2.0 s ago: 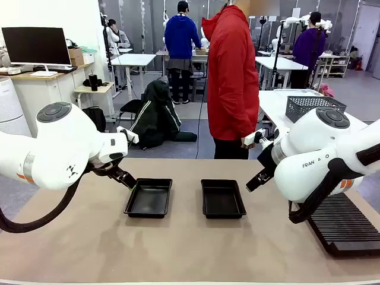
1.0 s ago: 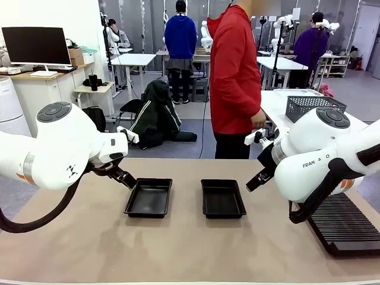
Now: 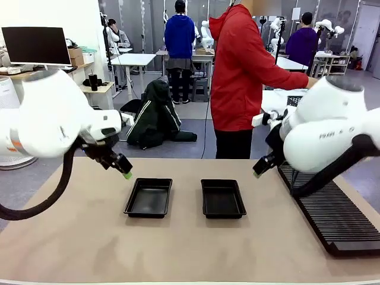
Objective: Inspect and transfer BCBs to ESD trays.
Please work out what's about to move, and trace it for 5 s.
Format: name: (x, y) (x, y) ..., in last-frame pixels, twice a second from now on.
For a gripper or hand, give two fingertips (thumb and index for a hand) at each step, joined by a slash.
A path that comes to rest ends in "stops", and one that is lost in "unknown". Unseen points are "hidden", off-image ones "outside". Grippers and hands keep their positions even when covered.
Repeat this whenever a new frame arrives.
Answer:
green circuit board: hidden hidden hidden hidden (321, 102) (306, 73) (302, 71) stops
hand on the left: (323, 84)/(325, 90) (313, 105)/(318, 109) (316, 107)/(321, 110) (316, 107)/(322, 110) (324, 99)/(331, 100) (312, 73)/(316, 78) (306, 69)/(309, 76) (297, 74)/(299, 79) (291, 77)/(293, 81) (296, 74)/(297, 79) (301, 73)/(302, 77)
hand on the right: outside outside outside outside outside (294, 64)/(297, 61) (298, 67)/(304, 65) (304, 69)/(309, 65) (306, 68)/(310, 63) (302, 71)/(306, 67) (297, 71)/(300, 69)
robot's left gripper: (128, 180)/(109, 170) (105, 145)/(84, 140) (82, 121)/(60, 125) (51, 104)/(30, 116) (41, 99)/(21, 114) (31, 91)/(11, 107) (27, 90)/(8, 107) (26, 89)/(7, 106) (25, 88)/(5, 106) (13, 75)/outside (5, 76)/outside
robot's right gripper: (275, 167)/(256, 177) (300, 132)/(277, 136) (344, 110)/(324, 97) outside/(371, 83) outside outside outside stops

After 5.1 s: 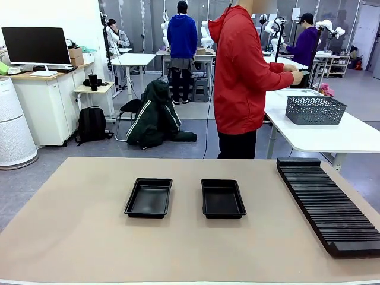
green circuit board: (302, 73) (302, 74) (302, 78) (304, 77) (309, 72) (305, 75) (306, 75) (308, 71) (307, 67) (294, 69) (280, 80)
hand on the left: (302, 72)/(303, 77) (301, 73)/(303, 77) (303, 76)/(305, 81) (305, 75)/(307, 81) (307, 71)/(309, 78) (306, 77)/(304, 81) (307, 77)/(305, 81) (308, 71)/(307, 77) (306, 66)/(307, 74) (294, 67)/(298, 75) (280, 74)/(283, 89)
hand on the right: (296, 71)/(299, 69) (294, 71)/(297, 70) outside outside outside outside outside outside (284, 69)/(289, 67) (290, 62)/(297, 60) (282, 73)/(289, 73)
robot's left gripper: (4, 75)/outside outside outside outside outside outside stops

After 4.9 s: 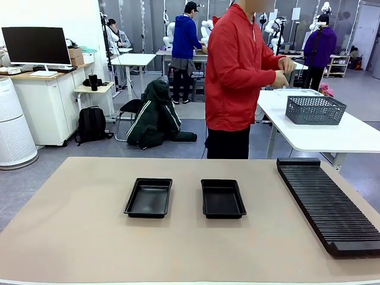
green circuit board: (284, 77) (277, 91) (313, 111) (325, 167) (324, 185) (325, 187) stops
hand on the left: (284, 72)/(289, 85) (256, 93)/(256, 109) (208, 142)/(208, 146) (203, 147)/(203, 152) (203, 148)/(203, 153) (200, 148)/(201, 152) (196, 149)/(196, 154) (195, 153)/(193, 157) (218, 150)/(216, 155) (266, 120)/(268, 127) (288, 112)/(291, 118)
hand on the right: (286, 70)/(293, 69) (279, 83)/(286, 85) (315, 102)/(324, 101) (328, 159)/(335, 157) (328, 179)/(335, 178) (328, 176)/(335, 177) (306, 158)/(313, 162) (262, 138)/(266, 140) (255, 131)/(257, 134) outside outside
robot's right gripper: outside outside outside outside outside outside outside outside outside outside/(374, 104) (361, 127)/(359, 139)

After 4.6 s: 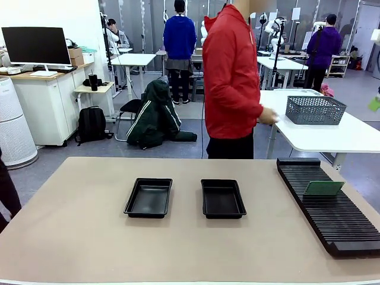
green circuit board: hidden hidden hidden hidden hidden (312, 80) (307, 76) (303, 72) (300, 77) (305, 77) (304, 77)
hand on the left: (276, 115)/(278, 122) (291, 111)/(294, 117) (305, 108)/(310, 113) (315, 101)/(320, 103) (316, 88)/(321, 86) (316, 77)/(321, 73) (312, 74)/(316, 74) (308, 72)/(311, 76) (297, 79)/(299, 83) (301, 76)/(302, 80) (302, 76)/(304, 80)
hand on the right: outside outside outside outside outside (288, 68)/(292, 67) (294, 69)/(300, 68) (300, 71)/(308, 68) (303, 74)/(309, 69) (299, 73)/(304, 74) (297, 73)/(301, 74)
robot's right gripper: outside/(370, 111) (357, 130)/(358, 144) (345, 136)/(353, 155) (341, 147)/(352, 167) (338, 160)/(349, 179) (329, 172)/(341, 190) (322, 176)/(333, 194) (321, 177)/(331, 194) (321, 175)/(331, 193) (320, 175)/(331, 193) (323, 178)/(331, 192)

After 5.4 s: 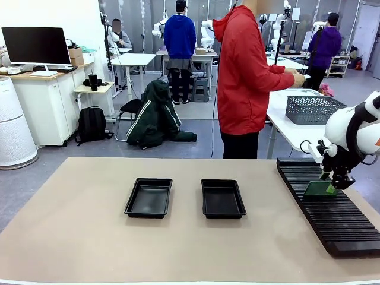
green circuit board: (324, 188) (324, 188) (324, 188) (323, 187) (323, 187) (333, 171) (345, 149) (362, 116) (373, 96) (375, 91) (376, 88)
green circuit board: (303, 77) (304, 77) (305, 78) (306, 75) (306, 73) (302, 71) (294, 73) (279, 89) (283, 106) (310, 128) (333, 149)
hand on the left: (303, 76)/(305, 80) (303, 77)/(306, 81) (303, 77)/(307, 83) (305, 76)/(305, 81) (306, 75)/(304, 80) (302, 69)/(302, 76) (292, 70)/(295, 78) (271, 90)/(272, 101) (249, 110)/(250, 120) (232, 122)/(236, 128) (221, 131)/(227, 134)
hand on the right: (296, 74)/(299, 74) (294, 73)/(297, 73) (292, 73)/(295, 72) (289, 75)/(293, 75) (287, 77)/(292, 78) (292, 69)/(300, 68) (292, 68)/(301, 66) (280, 84)/(286, 86) (287, 99)/(294, 100) (314, 120)/(321, 119) (337, 141)/(344, 140)
robot's right gripper: (323, 180)/(329, 191) (325, 184)/(328, 190) (326, 186)/(326, 187) (326, 187)/(326, 187) (326, 187)/(326, 187) (333, 176)/(334, 176) (348, 148)/(349, 149) (367, 113)/(368, 113) outside outside outside

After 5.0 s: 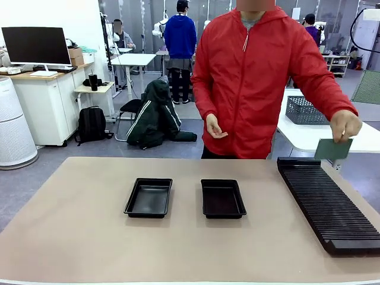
green circuit board: (376, 88) hidden hidden hidden hidden hidden hidden (365, 121) (325, 127) (259, 137) (213, 144)
green circuit board: (333, 149) (334, 184) (331, 194) stops
hand on the left: (221, 131)/(227, 134) (218, 133)/(225, 137) (216, 132)/(223, 136) (212, 135)/(219, 138) (202, 140)/(207, 144) (190, 147)/(191, 152) (210, 146)/(209, 152) (250, 125)/(250, 131) (284, 110)/(287, 115) (306, 107)/(310, 111) (314, 106)/(319, 110)
hand on the right: (337, 141)/(344, 140) (337, 177)/(346, 176) (333, 188)/(342, 188) (333, 173)/(343, 176) (313, 155)/(321, 158) (269, 136)/(273, 137) (260, 130)/(263, 132) outside outside outside outside
robot's right gripper: outside outside outside outside outside outside outside outside (318, 120)/(317, 119) (255, 134)/(255, 133) (206, 144)/(205, 144)

